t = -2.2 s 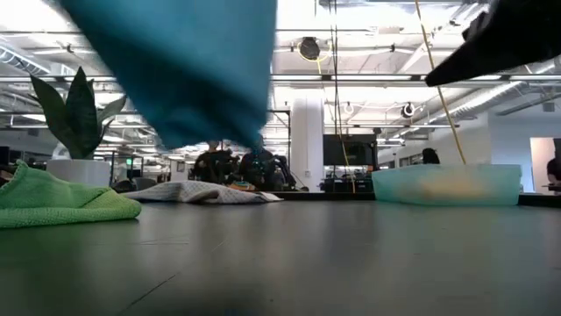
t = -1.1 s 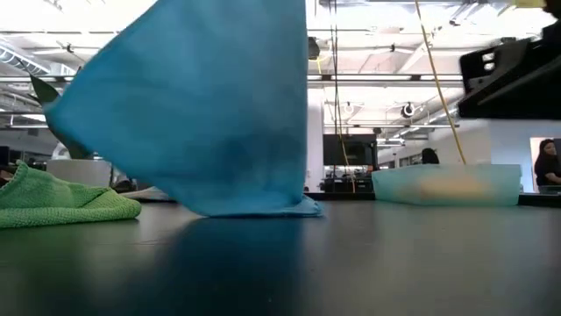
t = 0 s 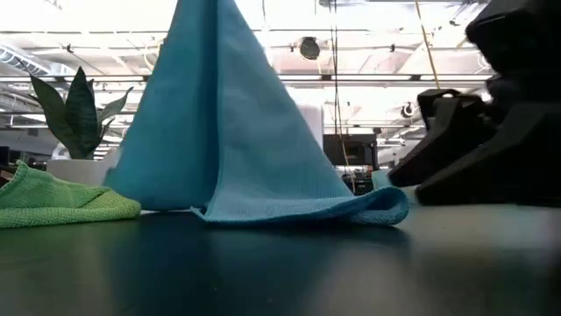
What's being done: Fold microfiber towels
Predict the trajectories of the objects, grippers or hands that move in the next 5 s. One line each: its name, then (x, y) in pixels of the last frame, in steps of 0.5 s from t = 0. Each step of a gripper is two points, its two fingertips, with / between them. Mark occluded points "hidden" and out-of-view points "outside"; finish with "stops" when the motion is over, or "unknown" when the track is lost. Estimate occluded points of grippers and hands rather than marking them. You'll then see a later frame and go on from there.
blue microfiber towel: (241, 145) (233, 157) (268, 139) (323, 137) (287, 196) (297, 193) (272, 211) (272, 212) (280, 213) (303, 213) (326, 213)
left gripper: outside (195, 26)/(200, 21) outside outside (145, 139)/(151, 134) (143, 153)/(141, 147) (154, 163)/(126, 151) (184, 170)/(174, 169) (170, 190)/(146, 192) (199, 174)/(152, 175) (228, 158)/(157, 157)
right gripper: (417, 197)/(389, 179) (357, 203)/(355, 187) (406, 77)/(404, 70) (474, 89)/(470, 82) (450, 161)/(446, 154) (433, 131)/(442, 125) (436, 159)/(499, 161) (440, 179)/(480, 177) (463, 185)/(465, 178) (460, 173)/(451, 165) (456, 160)/(437, 151)

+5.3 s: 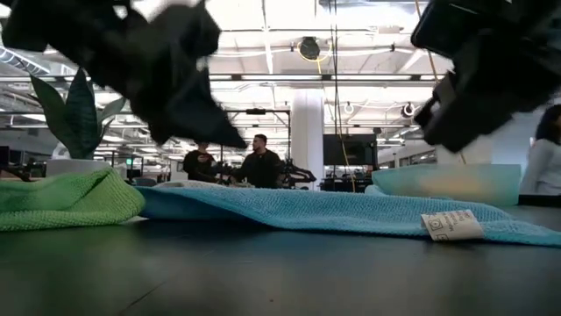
blue microfiber towel: (342, 213) (364, 217) (365, 218) (367, 219) (368, 219) (368, 219) (368, 219) (368, 201) (368, 201) (368, 206) (368, 206)
left gripper: (247, 147)/(160, 145) (283, 140)/(186, 157) (293, 198)/(198, 186) (280, 153)/(179, 152) (278, 146)/(209, 147) (278, 156)/(252, 155) (277, 160)/(268, 157) (219, 109)/(213, 105) (196, 98)/(191, 94) (201, 168)/(196, 163) (233, 161)/(227, 157)
right gripper: (454, 152)/(428, 142) (532, 153)/(508, 132) (494, 182)/(480, 143) (522, 166)/(480, 136) (508, 176)/(474, 157) (477, 195)/(462, 186) (447, 190)/(441, 185) (379, 150)/(369, 144) (350, 131)/(335, 127) (351, 141)/(346, 138) (382, 150)/(385, 143)

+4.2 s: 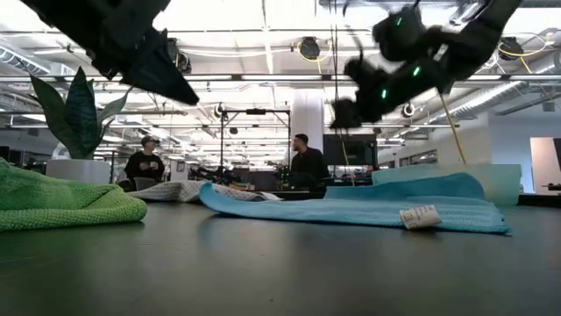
blue microfiber towel: (368, 206) (368, 206) (368, 206) (352, 209) (324, 219) (322, 218) (310, 222) (298, 225) (294, 226) stops
left gripper: (196, 104)/(191, 100) (203, 210)/(200, 205) (252, 128)/(245, 125) (212, 198)/(199, 197) (211, 166)/(204, 164) (213, 206)/(203, 203) (219, 200)/(212, 197) (225, 195)/(220, 190) (217, 190)/(211, 187) outside (39, 207)/(0, 199)
right gripper: (348, 128)/(332, 127) (352, 150)/(356, 145) (401, 149)/(405, 142) (387, 179)/(383, 173) (390, 189)/(385, 184) (376, 204)/(371, 199) (390, 195)/(384, 186) (405, 185)/(397, 172) (481, 140)/(459, 125) (497, 99)/(473, 89) (485, 148)/(479, 135)

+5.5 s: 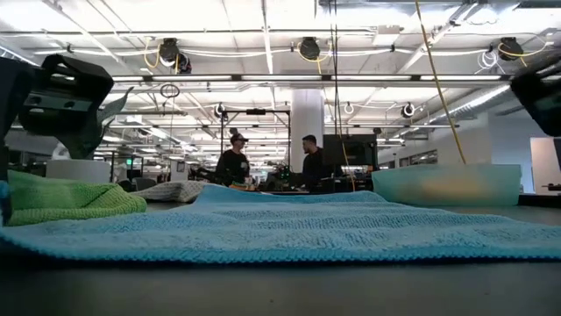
blue microfiber towel: (294, 226) (289, 224) (284, 221) (283, 216) (295, 200) (307, 184) (305, 191) (304, 197) (302, 199) (304, 185) (324, 176)
left gripper: (4, 221)/(0, 215) (3, 181)/(0, 176) (1, 142)/(0, 137) (15, 109)/(15, 104) (89, 105)/(92, 99) (163, 102)/(168, 94) (164, 115)/(170, 108) (166, 129)/(171, 121) (165, 132)/(171, 125) (157, 98)/(163, 90) (191, 99)/(196, 91)
right gripper: (559, 211)/(559, 197) (559, 200)/(559, 190) (559, 189)/(559, 182) (552, 174)/(552, 169) (507, 143)/(504, 138) (462, 112)/(457, 107) (458, 143)/(452, 138) (454, 173)/(447, 169) (459, 190)/(452, 185) (496, 151)/(486, 143) (439, 83)/(434, 77)

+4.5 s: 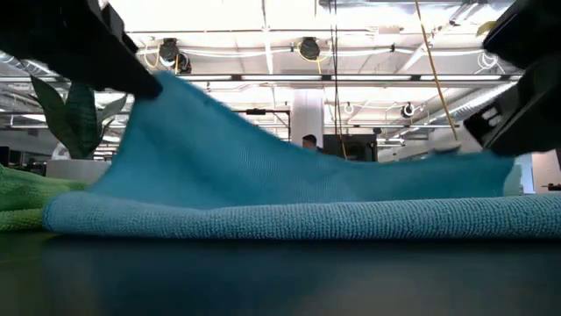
blue microfiber towel: (302, 186) (323, 176) (326, 186) (333, 183) (337, 162) (326, 184) (326, 193) (326, 193) (326, 191) (332, 197) (339, 204)
left gripper: (155, 97)/(161, 90) (189, 99)/(194, 91) (205, 122)/(210, 116) (202, 119)/(207, 113) (193, 75)/(198, 67) (207, 126)/(212, 120) (197, 155)/(202, 149) (195, 157)/(200, 151) (196, 149)/(201, 143) (202, 167)/(207, 162) (208, 189)/(213, 184)
right gripper: (500, 155)/(489, 147) (443, 88)/(437, 82) (427, 127)/(423, 121) (454, 111)/(449, 105) (489, 40)/(484, 35) (418, 135)/(414, 129) (424, 164)/(420, 158) (425, 163)/(421, 158) (424, 152)/(420, 147) (422, 163)/(418, 158) (422, 180)/(417, 174)

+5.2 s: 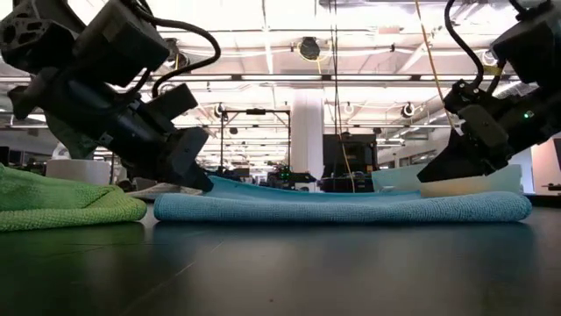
blue microfiber towel: (340, 205) (339, 207) (338, 208) (338, 208) (338, 208) (358, 208) stops
left gripper: (209, 191)/(213, 185) (220, 195)/(214, 191) (231, 194)/(214, 191) (234, 166)/(206, 162) (234, 199)/(221, 197) (243, 188)/(233, 186) (237, 194)/(227, 193) (232, 185)/(223, 183) (234, 153)/(228, 150) (251, 145)/(244, 146) (238, 201)/(228, 199)
right gripper: (422, 182)/(417, 176) (415, 184)/(422, 180) (404, 181)/(422, 179) (386, 148)/(412, 148) (383, 186)/(390, 183) (391, 199)/(387, 195) (399, 201)/(395, 197) (408, 203)/(404, 199) (412, 199)/(421, 198) (406, 183)/(455, 189) (437, 206)/(443, 202)

